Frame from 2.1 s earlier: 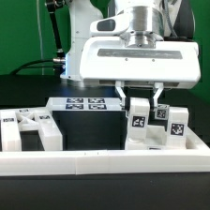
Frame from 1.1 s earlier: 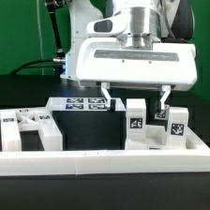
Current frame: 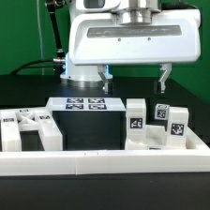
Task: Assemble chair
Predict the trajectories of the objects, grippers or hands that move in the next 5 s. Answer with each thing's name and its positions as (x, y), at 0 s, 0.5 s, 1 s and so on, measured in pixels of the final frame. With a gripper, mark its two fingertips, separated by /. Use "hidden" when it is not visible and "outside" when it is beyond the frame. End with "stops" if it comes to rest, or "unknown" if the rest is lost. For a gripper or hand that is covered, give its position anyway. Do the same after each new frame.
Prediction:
white chair leg: (136, 121) (136, 121) (136, 121) (136, 121) (136, 121) (136, 121) (142, 121) stops
white chair seat: (156, 140) (156, 140) (156, 140) (156, 140) (157, 140) (158, 140) (161, 141) stops
white chair leg: (177, 128) (177, 128) (177, 128) (178, 127) (179, 127) (180, 127) (185, 126) stops
gripper: (114, 93)/(154, 92) (112, 101)/(152, 99) (113, 105)/(153, 103) (122, 108)/(144, 107) (124, 108)/(142, 107) (127, 106)/(143, 108) (136, 106)/(147, 111) (139, 105)/(145, 111) (133, 103)/(154, 114) (125, 105)/(160, 112) (121, 107)/(161, 110)

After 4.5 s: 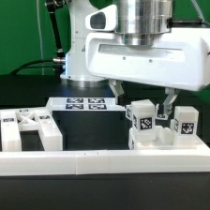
gripper: (125, 105)/(160, 112) (121, 107)/(161, 110) (121, 109)/(161, 109) (130, 109)/(151, 109) (131, 108)/(149, 110) (137, 107)/(150, 111) (139, 108)/(146, 113) (137, 105)/(153, 116) (130, 108)/(162, 115) (124, 111)/(162, 114) (125, 112)/(166, 113)

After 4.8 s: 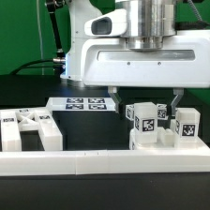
gripper: (125, 112)/(166, 113) (124, 113)/(164, 112) (134, 113)/(152, 112) (134, 112)/(152, 114) (138, 111)/(150, 115) (142, 111)/(148, 116) (141, 110)/(152, 118) (132, 110)/(164, 117) (127, 112)/(167, 115) (124, 114)/(164, 114) (134, 114)/(153, 114)

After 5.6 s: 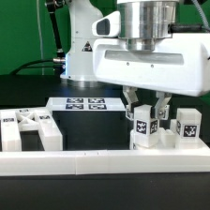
gripper: (139, 113)/(153, 116) (141, 113)/(149, 117) (144, 112)/(149, 118) (138, 111)/(161, 121) (133, 114)/(169, 119) (128, 116)/(168, 117) (126, 117)/(166, 117) (137, 117)/(155, 117) (138, 116)/(153, 119) (143, 116)/(152, 120) (144, 116)/(150, 121)

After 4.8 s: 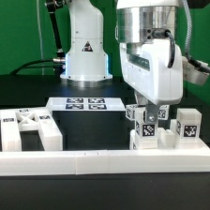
gripper: (144, 116)/(150, 121) (140, 111)/(160, 120) (131, 111)/(165, 118) (129, 114)/(170, 117) (127, 116)/(166, 115) (136, 116)/(156, 115) (136, 115)/(154, 117) (137, 115)/(152, 118) (140, 114)/(150, 119) (139, 114)/(152, 120) (130, 113)/(168, 120)

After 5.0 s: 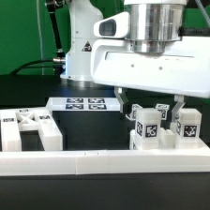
gripper: (130, 113)/(168, 120) (128, 115)/(169, 118) (127, 117)/(167, 117) (138, 117)/(156, 117) (138, 116)/(156, 118) (139, 115)/(154, 119) (142, 114)/(151, 119) (145, 114)/(148, 119) (143, 112)/(151, 122) (142, 104)/(164, 114) (137, 104)/(163, 112)

